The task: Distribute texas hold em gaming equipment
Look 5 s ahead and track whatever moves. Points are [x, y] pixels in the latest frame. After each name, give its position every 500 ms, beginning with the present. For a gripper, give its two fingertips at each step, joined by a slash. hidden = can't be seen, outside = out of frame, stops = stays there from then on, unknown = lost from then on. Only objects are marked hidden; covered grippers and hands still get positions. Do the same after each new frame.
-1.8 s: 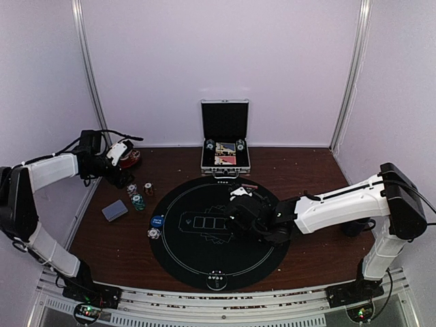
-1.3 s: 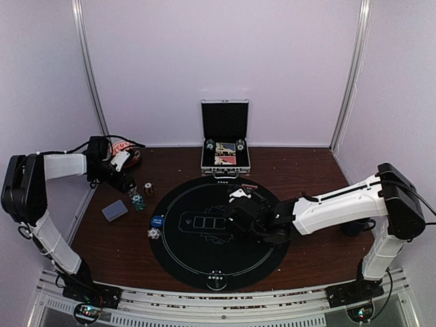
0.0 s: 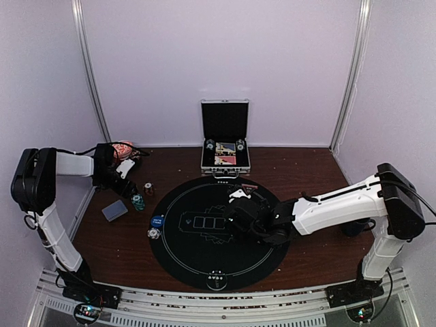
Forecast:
blue and white poker chips: [131, 188] [131, 188] [131, 187] [131, 183] [132, 171] [152, 174] [183, 197] [213, 240] [231, 259] [237, 265] [239, 271]
left gripper: [129, 195]/[137, 187] [129, 194]/[136, 186] [129, 193]/[135, 185] [128, 189]/[134, 180] [129, 176]/[134, 167] [150, 180]/[154, 169] [181, 203]/[184, 191] [210, 246]/[216, 234] [227, 265]/[235, 253] [232, 270]/[241, 260] [234, 276]/[243, 266]
right gripper: [227, 228]/[228, 213] [227, 228]/[228, 213] [227, 228]/[228, 213] [227, 229]/[228, 213] [228, 228]/[228, 213] [236, 223]/[237, 207] [266, 207]/[266, 190] [276, 202]/[276, 185] stops

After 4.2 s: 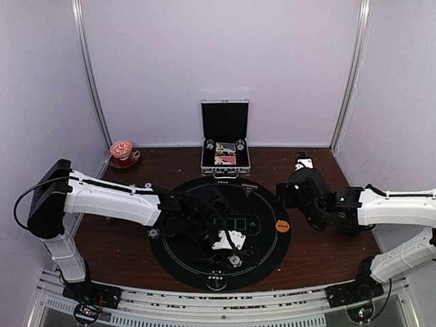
blue and white poker chips: [235, 261] [237, 267] [239, 273] [238, 277] stops
left gripper: [231, 266]/[239, 255] [233, 272]/[241, 262] [234, 278]/[243, 268] [233, 282]/[243, 271] [232, 281]/[244, 269] [236, 270]/[248, 255] [203, 209]/[208, 194] [135, 170]/[144, 161] [120, 171]/[129, 163] [122, 180]/[131, 173] [127, 192]/[137, 184]
right gripper: [278, 202]/[278, 184] [277, 202]/[277, 184] [277, 202]/[277, 185] [277, 202]/[277, 185] [277, 202]/[277, 185] [276, 202]/[276, 185] [275, 204]/[275, 187] [271, 207]/[271, 191] [269, 208]/[269, 192] stops

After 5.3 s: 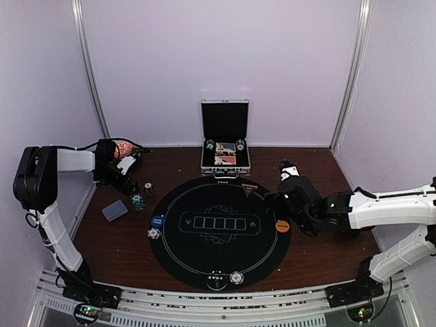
blue and white poker chips: [132, 190] [132, 190] [132, 190] [132, 190] [132, 190] [129, 181] [135, 175] [193, 172] [252, 193] [270, 194] [277, 206]
left gripper: [129, 196]/[138, 187] [129, 196]/[138, 188] [129, 196]/[138, 189] [129, 195]/[137, 188] [129, 195]/[136, 187] [126, 186]/[133, 178] [132, 180]/[139, 171] [189, 178]/[198, 169] [248, 198]/[258, 189] [265, 199]/[275, 191] [272, 211]/[282, 202]
right gripper: [266, 211]/[266, 195] [266, 211]/[266, 195] [266, 211]/[266, 195] [266, 212]/[266, 195] [265, 212]/[265, 196] [264, 212]/[264, 196] [264, 213]/[264, 196] [270, 208]/[271, 191] [290, 197]/[294, 179] [310, 186]/[316, 167] [319, 182]/[326, 162]

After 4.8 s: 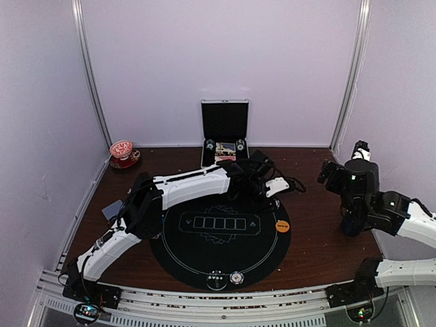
blue and white poker chips: [275, 204] [281, 210] [282, 213] [282, 213] [282, 213] [282, 213] [282, 213] hidden hidden hidden hidden
left gripper: [270, 208]/[280, 200] [276, 215]/[286, 206] [278, 217]/[287, 208] [277, 218]/[288, 208] [274, 214]/[288, 203] [258, 203]/[272, 193] [225, 198]/[237, 188] [184, 199]/[194, 189] [142, 200]/[151, 191] [132, 203]/[141, 194] [134, 205]/[143, 196]
right gripper: [319, 181]/[326, 161] [319, 182]/[325, 162] [319, 183]/[325, 163] [318, 183]/[324, 163] [318, 183]/[324, 163] [310, 188]/[314, 167] [293, 197]/[296, 178] [275, 210]/[277, 192] [257, 222]/[257, 205] stops

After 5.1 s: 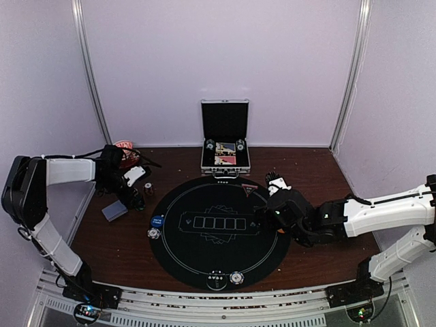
green poker chips: [137, 199] [137, 199] [137, 199] [137, 199] [137, 199] [137, 198] [136, 191] [148, 218] [152, 230] [155, 236] [157, 241]
left gripper: [134, 206]/[143, 197] [134, 206]/[143, 198] [134, 205]/[142, 198] [134, 205]/[142, 197] [134, 204]/[141, 196] [134, 203]/[141, 195] [133, 197]/[139, 187] [147, 224]/[150, 213] [150, 236]/[154, 224] [153, 242]/[157, 230] [155, 247]/[159, 236]

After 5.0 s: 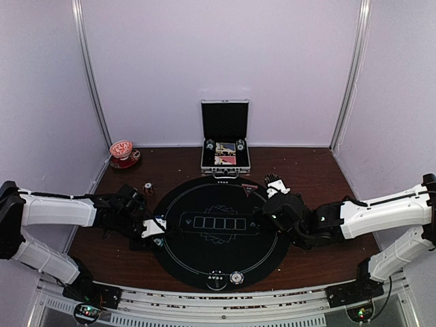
left gripper: [155, 247]/[159, 236] [155, 249]/[159, 238] [155, 250]/[159, 238] [153, 250]/[158, 235] [146, 237]/[151, 222] [134, 205]/[142, 194] stops

